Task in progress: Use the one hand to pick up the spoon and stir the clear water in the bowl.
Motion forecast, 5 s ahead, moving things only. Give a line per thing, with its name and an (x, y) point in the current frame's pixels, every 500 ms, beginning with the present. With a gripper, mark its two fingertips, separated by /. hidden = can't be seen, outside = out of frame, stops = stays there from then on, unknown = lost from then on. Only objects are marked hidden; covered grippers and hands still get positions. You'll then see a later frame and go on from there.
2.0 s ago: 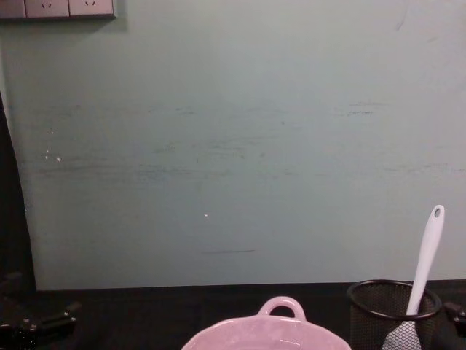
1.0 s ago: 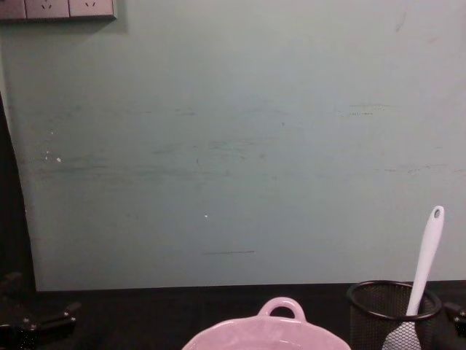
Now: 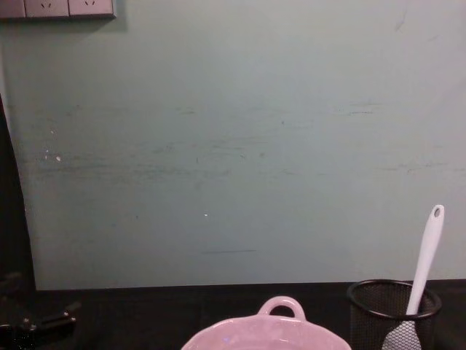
white silicone spatula spoon: (415, 301) (415, 301) (415, 301) (415, 301) (415, 301) (415, 301) (414, 299) (415, 271) (403, 170) (311, 169) (265, 257)
robot's right gripper: outside outside (455, 226)/outside (410, 229)/(446, 255) (400, 231)/(436, 252) (404, 234)/(431, 249) (416, 239)/(424, 245) (418, 218)/(423, 220) (409, 105)/(414, 105) (312, 91)/(317, 90) (254, 202)/(259, 199)

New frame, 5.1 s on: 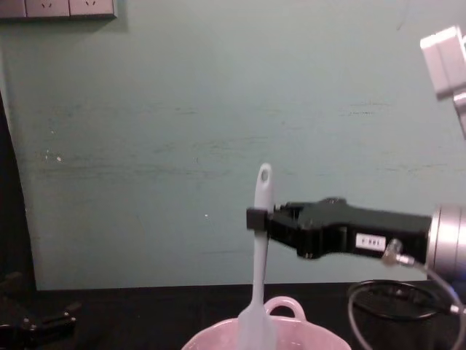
white silicone spatula spoon: (259, 278) (266, 277) (273, 282) (280, 314) (256, 310) (271, 288) (311, 280) (328, 280) (298, 292) (260, 297) (255, 291)
robot's right gripper: (252, 216)/(257, 212) (228, 243)/(234, 239) (268, 223)/(273, 219) (285, 251)/(290, 246) (223, 258)/(229, 255) (250, 225)/(256, 222) (290, 223)/(295, 219) (332, 219)/(336, 214) (291, 233)/(295, 229) (238, 248)/(243, 244) (245, 232)/(251, 229)

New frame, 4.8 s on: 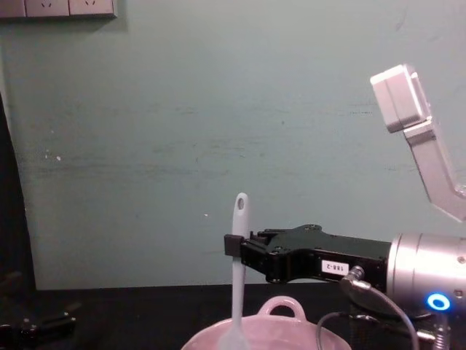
white silicone spatula spoon: (237, 299) (282, 279) (280, 304) (237, 295) (277, 270) (282, 297) (243, 301) (273, 276) (292, 279) (290, 278) (288, 277)
robot's right gripper: (230, 242)/(236, 238) (271, 227)/(277, 224) (270, 242)/(276, 239) (230, 236)/(236, 233) (271, 218)/(277, 215) (274, 236)/(279, 232) (228, 242)/(234, 239) (266, 223)/(272, 219) (272, 226)/(279, 222) (223, 236)/(230, 232) (257, 213)/(264, 210)

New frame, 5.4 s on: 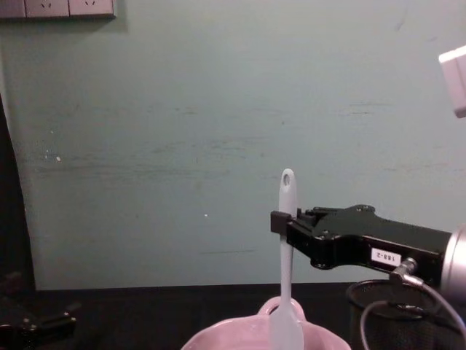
white silicone spatula spoon: (286, 276) (275, 277) (263, 279) (283, 256) (312, 226) (360, 202) (410, 195) (408, 240) (403, 265) (399, 290) (397, 296)
robot's right gripper: (276, 218)/(283, 214) (227, 242)/(234, 238) (240, 228)/(247, 225) (277, 221)/(284, 218) (303, 191)/(309, 190) (383, 114)/(389, 116) (421, 134)/(426, 137) (413, 185)/(418, 187) (405, 220)/(410, 222) (400, 234)/(404, 236) (399, 233)/(404, 236)

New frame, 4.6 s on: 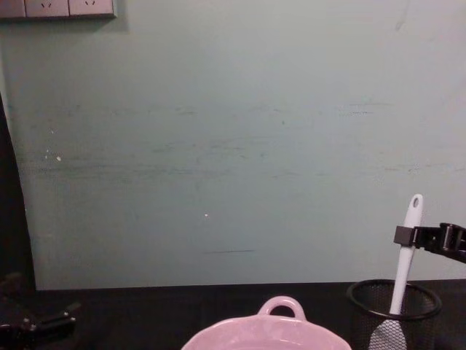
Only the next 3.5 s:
white silicone spatula spoon: (398, 295) (397, 297) (399, 299) (403, 300) stops
robot's right gripper: (400, 234)/(404, 236) (396, 233)/(405, 236) (386, 229)/(411, 239) (382, 240)/(420, 240) (400, 255)/(443, 232) (420, 250)/outside outside outside

